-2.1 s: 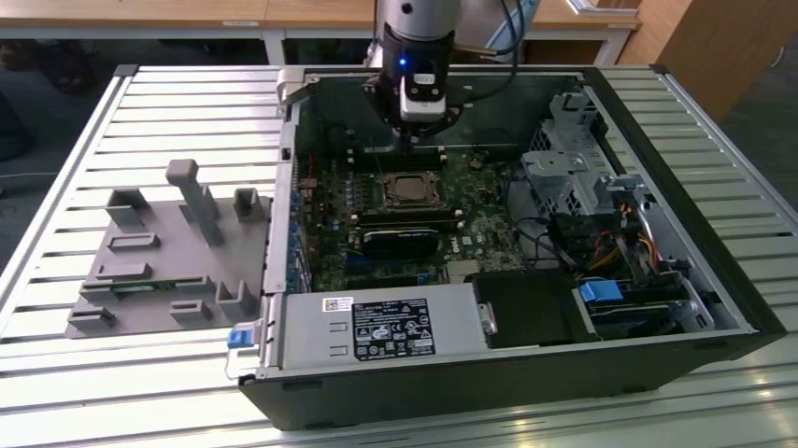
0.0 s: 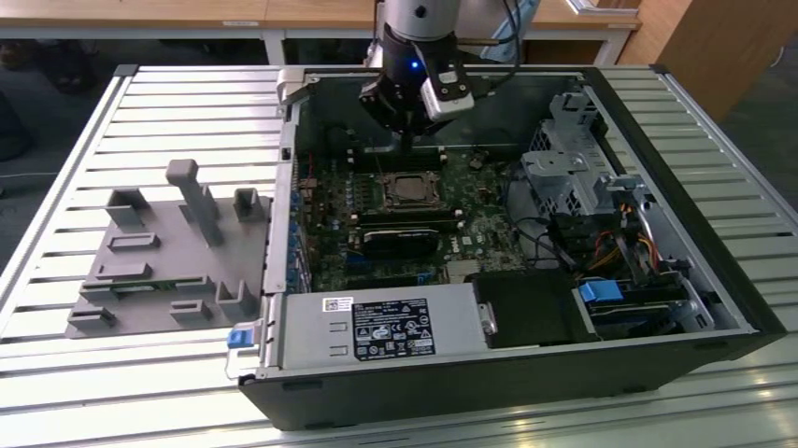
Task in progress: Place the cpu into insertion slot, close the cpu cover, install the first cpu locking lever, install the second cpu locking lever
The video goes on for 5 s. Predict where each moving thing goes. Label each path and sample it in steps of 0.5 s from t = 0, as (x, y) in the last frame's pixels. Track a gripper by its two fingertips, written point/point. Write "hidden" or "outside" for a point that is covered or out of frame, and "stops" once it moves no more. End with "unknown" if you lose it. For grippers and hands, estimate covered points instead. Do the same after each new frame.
gripper: (406, 154)/(406, 154) (406, 154)/(406, 154) (406, 154)/(405, 154) (398, 154)/(397, 154) (390, 155)/(389, 155) (380, 156)/(380, 156) (372, 156)/(371, 156) (366, 156)/(366, 156) stops

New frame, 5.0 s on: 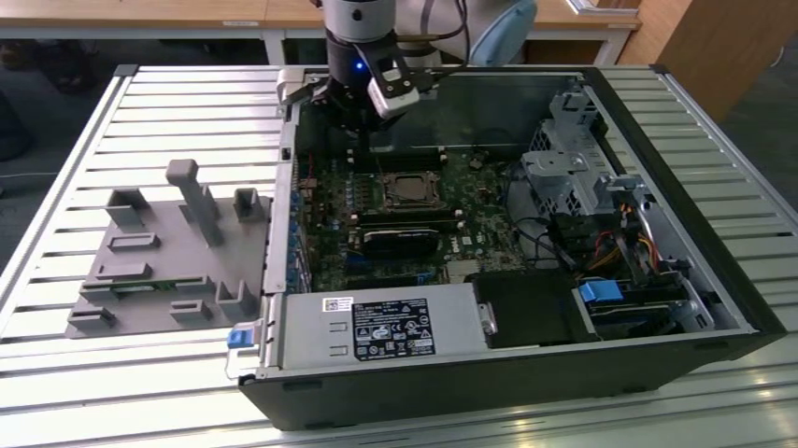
metal cpu locking lever: (378, 161) (381, 159) (391, 160) (404, 164) stops
gripper: (365, 151)/(365, 151) (372, 151)/(372, 151) (383, 151)/(383, 151) (394, 151)/(393, 151) (395, 149)/(394, 149) (395, 150)/(395, 150) (397, 153)/(397, 153) (400, 155)/(399, 155) (402, 157)/(402, 157) stops

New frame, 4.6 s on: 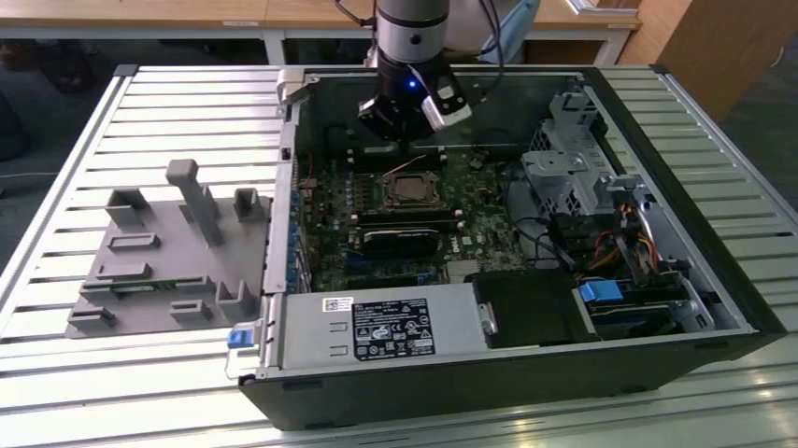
gripper: (404, 159)/(403, 159) (406, 160)/(406, 160) (408, 161)/(408, 161) (410, 161)/(410, 161) (412, 161)/(412, 162) (414, 162)/(413, 162) (415, 163)/(414, 163) (416, 164)/(416, 164) stops

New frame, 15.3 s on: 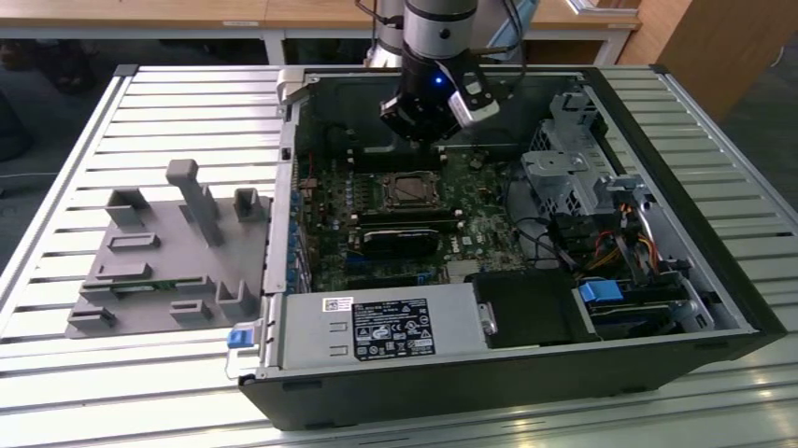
gripper: (423, 159)/(423, 159) (424, 166)/(424, 166) (424, 170)/(424, 170) (425, 177)/(424, 177) (426, 184)/(426, 184) (427, 190)/(427, 190) (425, 193)/(424, 193) (417, 194)/(417, 194) (410, 195)/(409, 195) stops

